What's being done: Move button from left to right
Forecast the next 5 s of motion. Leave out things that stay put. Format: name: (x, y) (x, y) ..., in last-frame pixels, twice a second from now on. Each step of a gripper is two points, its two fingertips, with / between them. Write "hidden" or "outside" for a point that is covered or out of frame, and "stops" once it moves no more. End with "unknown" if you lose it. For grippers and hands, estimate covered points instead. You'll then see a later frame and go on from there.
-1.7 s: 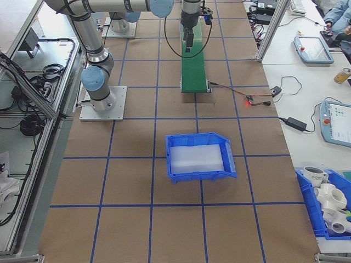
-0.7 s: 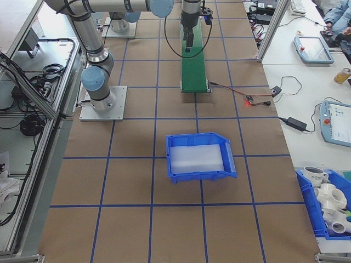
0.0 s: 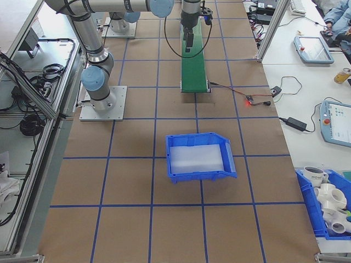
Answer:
robot's left gripper: outside outside outside outside (195, 5)/(195, 5) (193, 12)/(193, 12) (193, 10)/(192, 16) (193, 10)/(192, 16) (183, 1)/(183, 8) outside outside
robot's right gripper: (186, 41)/(187, 52) (186, 41)/(187, 53) (186, 41)/(187, 53) (186, 41)/(187, 52) (186, 41)/(187, 53) (186, 42)/(187, 53) (186, 41)/(187, 53) (186, 41)/(187, 53) (186, 41)/(187, 52) (188, 43)/(190, 55) (194, 54)/(195, 66)

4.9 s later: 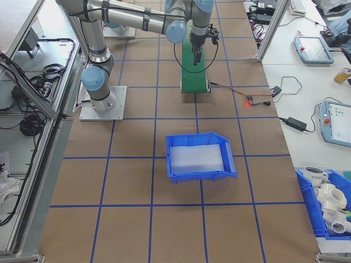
green-capped white push button: hidden hidden hidden hidden hidden (194, 56) (194, 59) (194, 66) (194, 72) (203, 76) (208, 94)
robot's right gripper: (194, 53)/(195, 65) (197, 53)/(197, 66) (202, 49)/(200, 62) (203, 44)/(201, 57) (202, 43)/(200, 55) (202, 44)/(201, 56) (197, 54)/(198, 64) (194, 66)/(195, 70) (197, 75)/(197, 75) (203, 76)/(203, 76) (214, 89)/(214, 89)

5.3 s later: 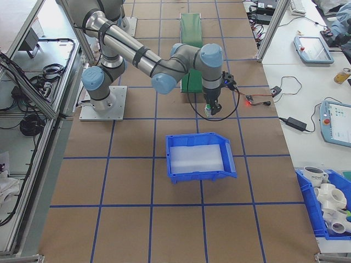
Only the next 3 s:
green-capped white push button: (208, 110) (205, 129) (201, 148) (199, 158) stops
robot's right gripper: (212, 109)/(212, 109) (205, 148)/(205, 148) (195, 151)/(207, 163) (193, 142)/(205, 155) (184, 105)/(193, 119) (185, 54)/(189, 66) (181, 29)/(181, 40)

